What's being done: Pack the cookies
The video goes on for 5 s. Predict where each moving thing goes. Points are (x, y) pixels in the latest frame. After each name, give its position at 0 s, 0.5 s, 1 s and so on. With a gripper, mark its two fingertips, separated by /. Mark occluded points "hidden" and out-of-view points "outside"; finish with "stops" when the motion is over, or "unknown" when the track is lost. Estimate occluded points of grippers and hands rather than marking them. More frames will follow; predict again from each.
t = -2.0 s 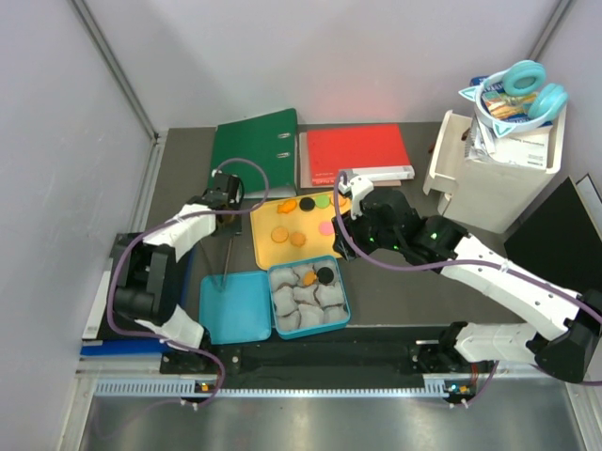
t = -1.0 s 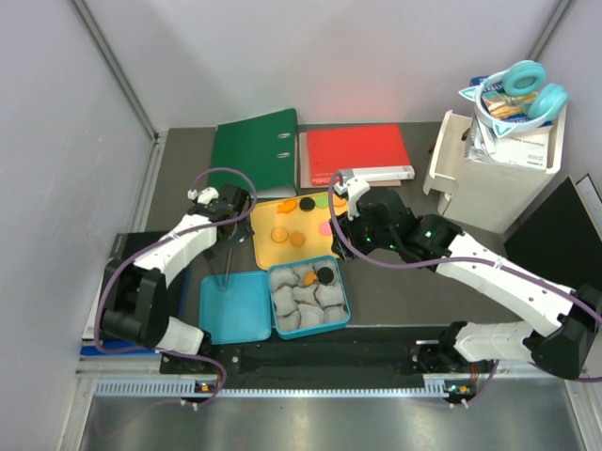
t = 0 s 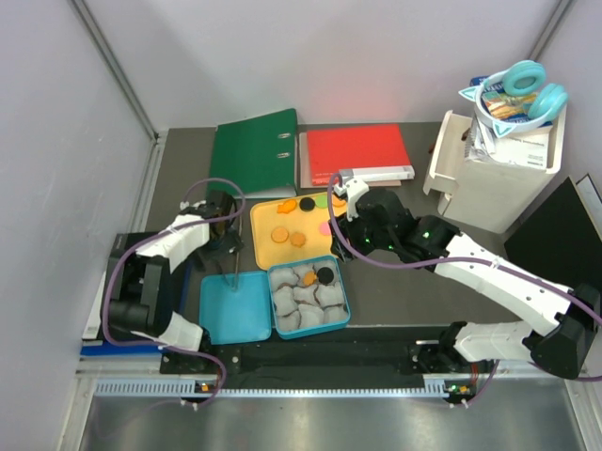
metal tongs: (229, 255) (229, 255) (229, 254) (229, 251) (235, 241) (253, 223) (256, 213) (258, 203) (266, 206) (287, 222) (279, 235)
robot's left gripper: (204, 268)/(232, 253) (212, 257)/(240, 243) (216, 268)/(245, 256) (225, 254)/(238, 249) (222, 252)/(223, 252) (251, 221)/(257, 220) (256, 209)/(264, 208) (254, 210)/(265, 208) (259, 212)/(272, 212) (276, 226)/(291, 230) (260, 242)/(277, 246)

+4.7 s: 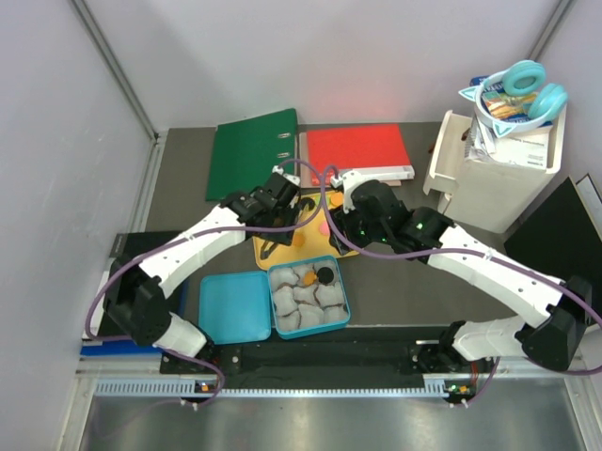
metal tongs: (285, 229) (273, 239) (281, 250) (285, 256) (285, 255) (287, 236) (304, 266) (300, 291) (296, 302) stops
round orange cookie: (297, 239) (297, 239) hidden hidden hidden hidden (336, 251) (328, 272) (324, 285) stops
robot's left gripper: (272, 236)/(288, 240) (258, 246)/(275, 250) (271, 257)/(288, 262) (274, 260)/(290, 265) (277, 261)/(289, 265) (277, 236)/(289, 240) (297, 268)/(308, 275) (292, 294)/(302, 302) (287, 305)/(298, 313) stops
robot's right gripper: (331, 240)/(349, 230) (331, 240)/(349, 230) (333, 240)/(352, 230) (338, 243)/(356, 233) (338, 243)/(357, 233) (338, 242)/(357, 231) (356, 216)/(377, 208) (361, 210)/(384, 203) stops

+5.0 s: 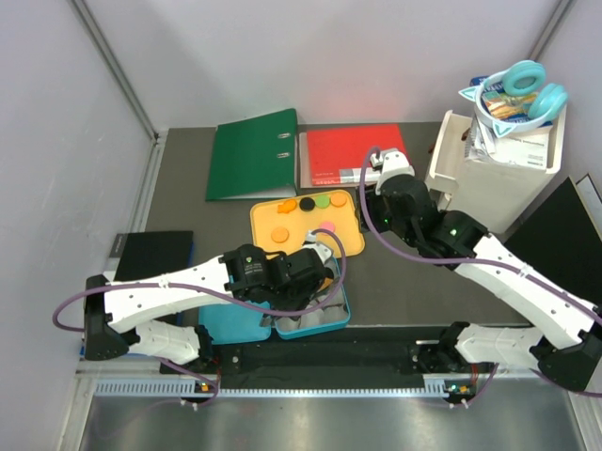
metal tongs: (296, 302) (302, 281) (301, 241) (290, 239) (278, 249) (268, 254) (263, 249) (273, 262) (276, 277) (267, 295) (264, 303)
round orange cookie: (279, 234) (279, 234) hidden hidden hidden hidden hidden hidden (307, 254) (297, 275) (288, 282)
robot's left gripper: (287, 301)/(301, 311) (285, 288)/(301, 300) (279, 234)/(298, 242) (264, 233)/(282, 237) (259, 248)/(278, 251) (258, 260)/(274, 263) (253, 261)/(266, 263) (259, 241)/(272, 245) (269, 283)/(280, 291) (257, 295)/(268, 302) (253, 305)/(266, 311)

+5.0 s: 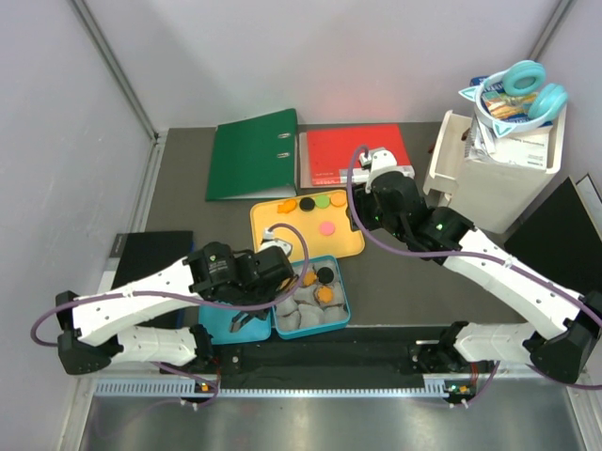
metal tongs: (263, 303) (262, 311) (262, 310) (266, 296) (272, 276) (252, 254) (229, 242) (216, 208) (214, 210) (208, 218) (202, 226)
round orange cookie: (287, 283) (284, 290) (286, 290) (288, 295) (289, 303) stops
robot's left gripper: (253, 306)/(266, 312) (253, 315)/(265, 321) (253, 312)/(268, 319) (252, 307)/(270, 316) (265, 267)/(283, 274) (237, 256)/(251, 254) (228, 253)/(241, 250) (217, 222)/(227, 216) (197, 217)/(211, 207) (188, 216)/(213, 199) (211, 228)/(240, 213)
robot's right gripper: (348, 210)/(370, 204) (348, 210)/(370, 204) (349, 212)/(370, 205) (350, 213)/(371, 206) (350, 213)/(371, 206) (350, 214)/(371, 208) (350, 220)/(371, 214) (348, 222)/(368, 215) (353, 225)/(374, 218) stops

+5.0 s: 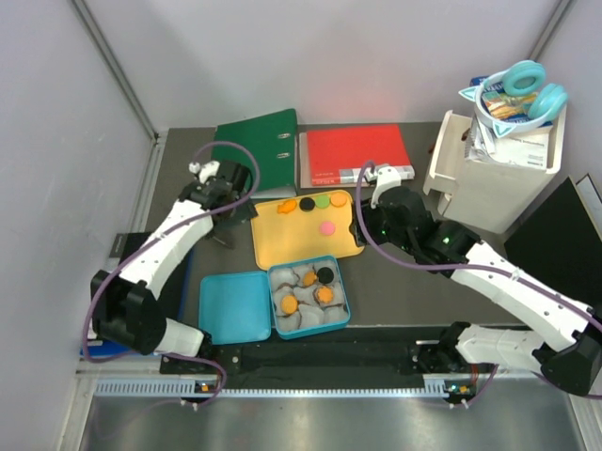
blue square lid: (235, 307) (235, 307) (235, 307) (235, 307) (228, 299) (222, 284) (224, 263) (228, 222) (281, 204) (299, 209) (299, 206)
robot's left gripper: (215, 231)/(244, 217) (232, 273)/(257, 261) (237, 276)/(254, 259) (237, 279)/(246, 267) (242, 272)/(243, 271) (240, 271)/(240, 271) (236, 231)/(236, 231) (255, 190)/(255, 190) (309, 210)/(309, 210) (319, 237)/(319, 237) (317, 235)/(317, 235)
robot's right gripper: (351, 227)/(372, 220) (349, 229)/(369, 222) (348, 230)/(368, 223) (348, 230)/(368, 223) (347, 230)/(367, 223) (347, 230)/(367, 223) (346, 231)/(366, 224) (334, 223)/(354, 216) (358, 182)/(376, 186) (341, 191)/(358, 199) (340, 186)/(358, 196)

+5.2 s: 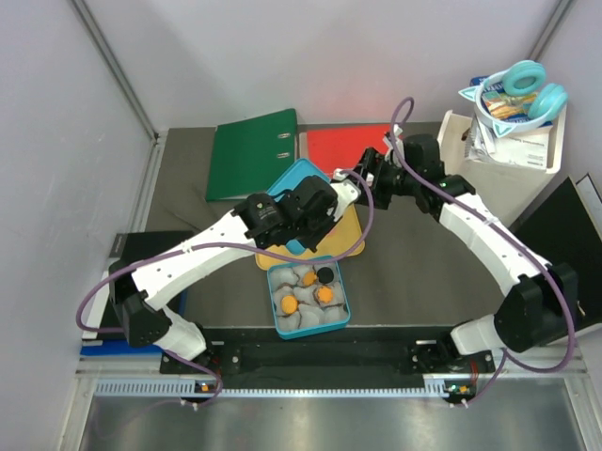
blue square lid: (299, 205) (306, 201) (315, 196) (323, 174) (347, 171) (365, 165) (349, 165) (338, 182) (325, 189) stops
robot's left gripper: (319, 235)/(319, 235) (326, 237)/(326, 237) (307, 218)/(324, 229) (255, 204)/(284, 204) (250, 198)/(281, 187) (253, 196)/(279, 178) (271, 193)/(295, 175) (288, 186)/(302, 168) (304, 188)/(308, 178) (307, 192)/(308, 190) (307, 180)/(308, 178)
robot's right gripper: (335, 189)/(353, 199) (332, 194)/(335, 195) (337, 189)/(339, 191) (348, 188)/(350, 189) (364, 192)/(367, 192) (390, 192)/(393, 191) (369, 186)/(371, 184) (361, 200)/(362, 198) (345, 208)/(346, 206) (334, 213)/(342, 200) (361, 222)/(373, 204)

